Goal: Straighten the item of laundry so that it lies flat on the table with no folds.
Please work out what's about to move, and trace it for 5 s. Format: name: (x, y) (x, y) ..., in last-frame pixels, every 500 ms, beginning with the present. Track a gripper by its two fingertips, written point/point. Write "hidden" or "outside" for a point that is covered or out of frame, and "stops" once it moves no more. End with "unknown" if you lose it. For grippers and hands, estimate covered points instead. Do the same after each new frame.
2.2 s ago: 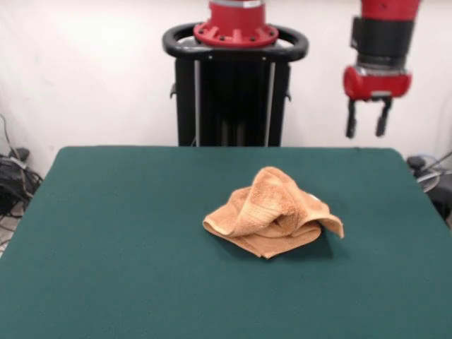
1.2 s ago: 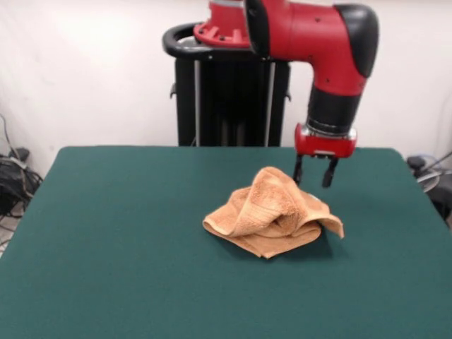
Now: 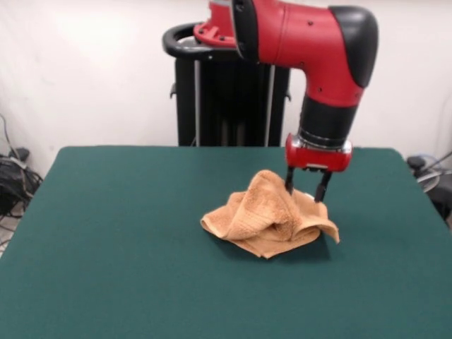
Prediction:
orange towel: (270, 217) (269, 217) (269, 217) (270, 217) (270, 217) (269, 217) (266, 218) (260, 221) (260, 225) (268, 211) (267, 186)
gripper: (316, 197)/(294, 195) (313, 203)/(291, 201) (321, 200)/(299, 198) (333, 190)/(310, 188) (318, 186)/(294, 183) (310, 193)/(287, 189) (292, 206)/(271, 202) (278, 215)/(256, 211) (275, 227)/(264, 225) (286, 216)/(285, 216) (287, 183)/(287, 183)

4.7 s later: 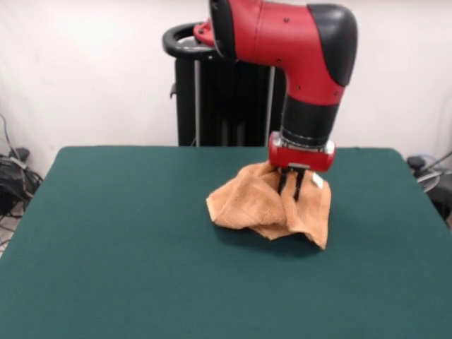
orange towel: (271, 202) (263, 176) (192, 165) (145, 167) (155, 194) (188, 215) (195, 216) (200, 217) (209, 217) (213, 216) (213, 216)
gripper: (287, 205)/(287, 205) (281, 173)/(281, 173) (205, 158)/(205, 158) (154, 158)/(154, 158) (171, 192)/(171, 192) (213, 225)/(213, 225) (225, 231)/(225, 231) (229, 232)/(228, 232) (266, 227)/(243, 228) (282, 195)/(258, 196) (283, 189)/(260, 189)

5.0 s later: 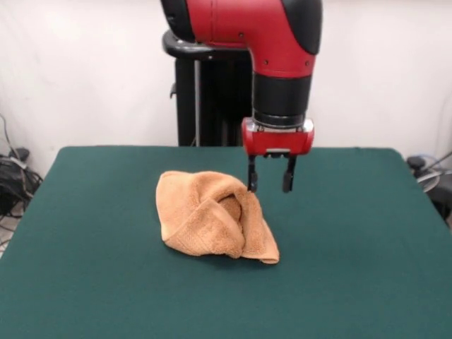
orange towel: (213, 216) (213, 216) (213, 216) (214, 217) (212, 216) (210, 214) (209, 212) (194, 209) (180, 207) (177, 201) (201, 182)
gripper: (283, 189)/(260, 189) (266, 172)/(243, 171) (238, 160)/(215, 158) (217, 182)/(196, 179) (210, 197)/(190, 194) (199, 199)/(198, 199) (199, 195)/(199, 195) (180, 186)/(180, 186) (157, 185)/(157, 185) (154, 168)/(154, 168) (197, 132)/(197, 132)

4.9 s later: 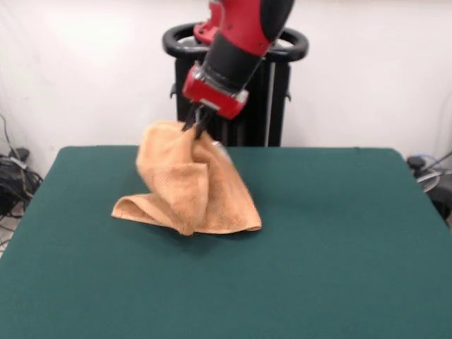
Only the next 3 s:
orange towel: (189, 185) (248, 170) (308, 152) (354, 130) (336, 141) (214, 232) (195, 266)
gripper: (185, 138)/(185, 138) (247, 115)/(247, 115) (326, 93)/(326, 93) (370, 61)/(370, 61) (363, 40)/(363, 40) (216, 145)/(216, 145) (164, 213)/(164, 213)

